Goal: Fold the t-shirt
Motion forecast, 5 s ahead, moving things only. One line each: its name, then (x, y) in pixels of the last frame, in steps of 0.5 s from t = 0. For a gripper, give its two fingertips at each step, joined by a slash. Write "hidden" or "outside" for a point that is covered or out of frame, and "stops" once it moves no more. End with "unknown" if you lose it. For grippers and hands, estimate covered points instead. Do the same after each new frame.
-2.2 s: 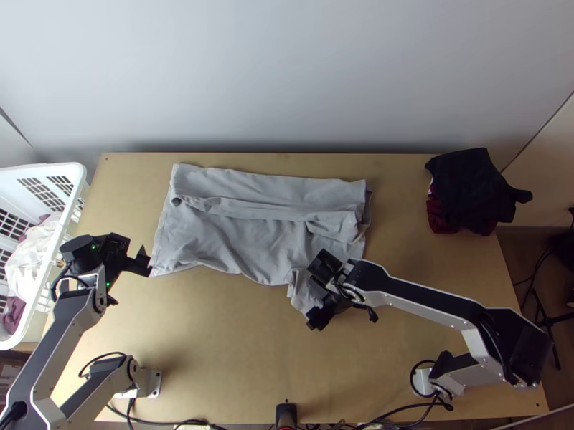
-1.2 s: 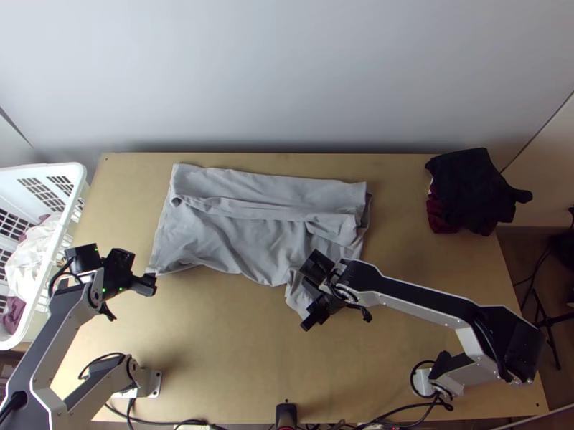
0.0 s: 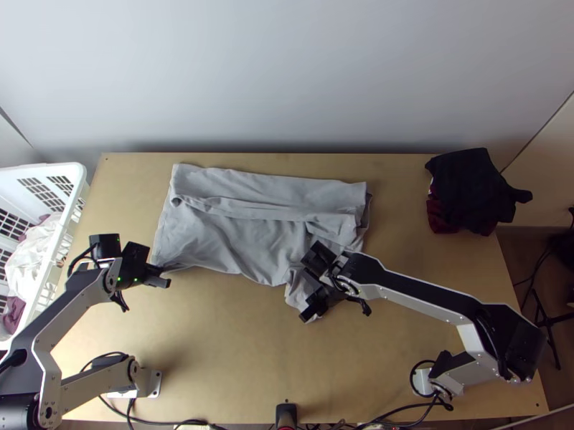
light grey t-shirt: (264, 228) (265, 227) (267, 222) (270, 205) (270, 201) stops
robot's left gripper: (156, 270)/(163, 272) (154, 250)/(154, 250) (149, 226)/(149, 226) (149, 198)/(149, 198) (163, 181)/(163, 181) (154, 184)/(175, 188) (133, 184)/(159, 185) (151, 198)/(172, 191) (169, 200)/(186, 190) (189, 188)/(190, 188) (176, 171)/(177, 171)
robot's right gripper: (311, 308)/(316, 304) (314, 298)/(318, 294) (328, 251)/(328, 251) (348, 204)/(349, 204) (360, 175)/(361, 175) (357, 177)/(359, 177) (358, 171)/(387, 169) (360, 177)/(392, 174) (368, 176)/(402, 174) (372, 187)/(406, 187) (374, 201)/(406, 200)

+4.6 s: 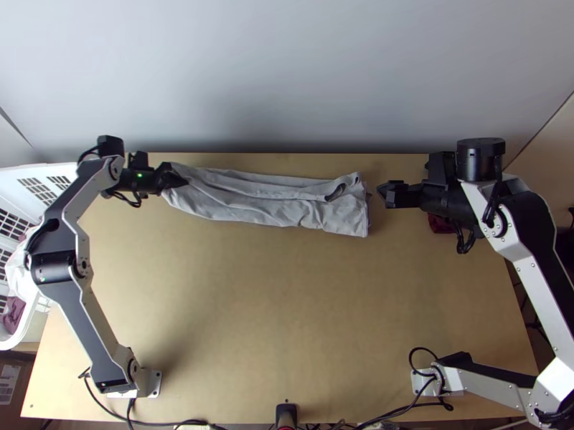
light grey t-shirt: (270, 199) (268, 197) (285, 195) (302, 199) (311, 203) (315, 205) (314, 205) (314, 205) (313, 205) (309, 204) (306, 199)
robot's left gripper: (186, 185)/(186, 184) (182, 169)/(182, 168) (239, 160)/(240, 159) (292, 178)/(293, 178) (328, 181)/(329, 181) (344, 175)/(367, 180) (291, 163)/(316, 167) (237, 166)/(265, 176) (192, 173)/(224, 182) (166, 174)/(199, 181) (157, 184)/(190, 190)
robot's right gripper: (373, 189)/(406, 188) (374, 204)/(407, 204) (383, 217)/(414, 218) (381, 228)/(411, 230) (382, 237)/(411, 240) (381, 244)/(409, 247) (369, 248)/(394, 253) (356, 225)/(379, 233) (345, 220)/(367, 229) (320, 212)/(340, 220) (330, 205)/(332, 206)

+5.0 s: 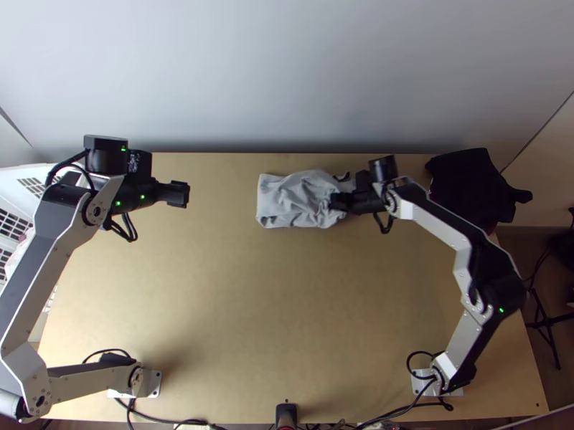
light grey t-shirt: (306, 199) (364, 148) (455, 111) (474, 145) (472, 172) (473, 187) (474, 190) (477, 196) stops
robot's left gripper: (157, 184)/(190, 190) (148, 197)/(182, 202) (142, 203)/(175, 208) (142, 213)/(175, 217) (139, 217)/(172, 222) (137, 219)/(171, 224) (135, 223)/(169, 228) (129, 229)/(163, 234) (115, 233)/(150, 237) (116, 229)/(149, 229) (128, 247)/(161, 251)
robot's right gripper: (330, 205)/(332, 206) (380, 131)/(382, 132) (481, 81)/(483, 83) (493, 135)/(496, 137) (484, 191)/(487, 192) (481, 223)/(484, 225) (469, 215)/(498, 229) (430, 251)/(463, 255) (410, 253)/(444, 252) (403, 226)/(436, 219) (402, 241)/(437, 231)

